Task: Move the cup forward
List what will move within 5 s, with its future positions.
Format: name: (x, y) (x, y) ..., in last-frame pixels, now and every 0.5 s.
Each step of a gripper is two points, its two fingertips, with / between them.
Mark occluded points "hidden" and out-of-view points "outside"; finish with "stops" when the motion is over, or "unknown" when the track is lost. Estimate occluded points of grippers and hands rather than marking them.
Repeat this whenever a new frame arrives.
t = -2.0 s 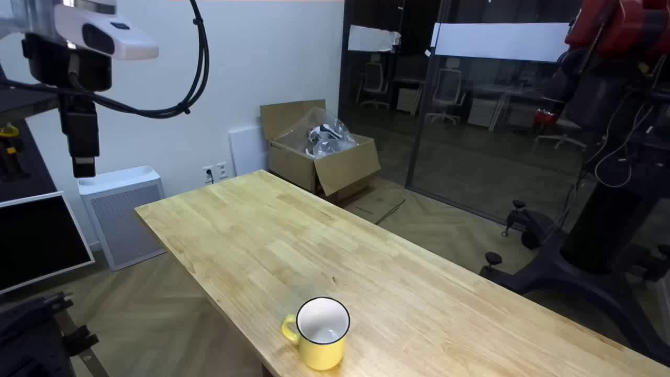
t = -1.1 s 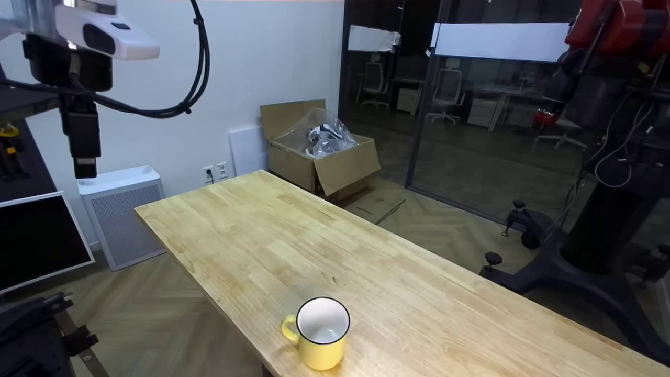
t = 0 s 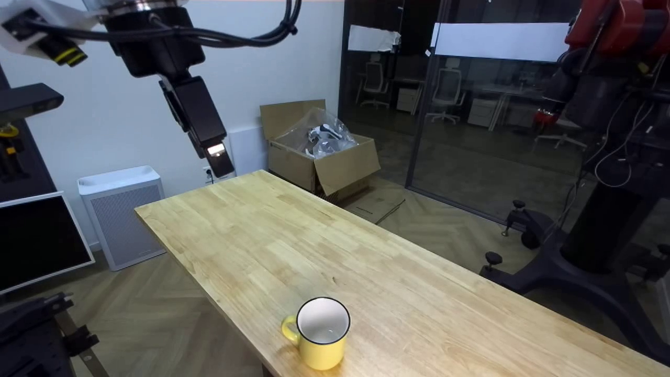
black two-finger gripper: (223, 174)/(204, 155) (253, 193)/(229, 166) (283, 213)/(253, 176) (314, 235)/(279, 190) (360, 292)/(320, 239) (381, 301)/(339, 259) (388, 303)/(349, 265) (372, 311)/(335, 274) (352, 328)/(315, 290) (350, 349)/(311, 310) (358, 354)/(319, 315)

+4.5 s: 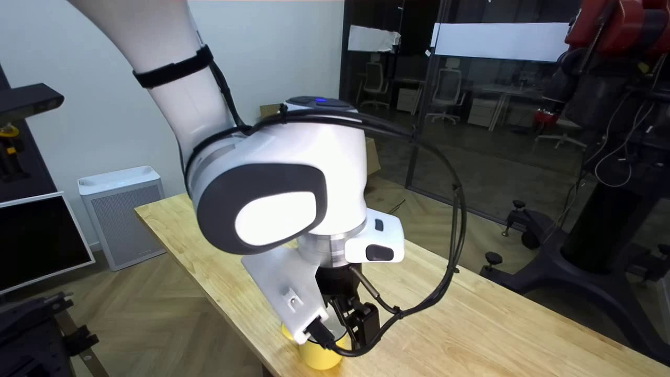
yellow mug: (318, 333) (318, 333) (318, 333) (318, 333) (319, 332) (321, 331) (326, 327) (344, 324) (368, 307) (374, 286) (370, 270)
black two-finger gripper: (350, 351)/(311, 311) (358, 355)/(319, 315) (367, 358)/(327, 319) (372, 361)/(334, 324) (365, 357)/(336, 329) (356, 351)/(339, 335) (350, 341)/(346, 336) (369, 333)/(365, 328) (390, 313)/(386, 309) (394, 292)/(390, 287) (389, 276)/(385, 272)

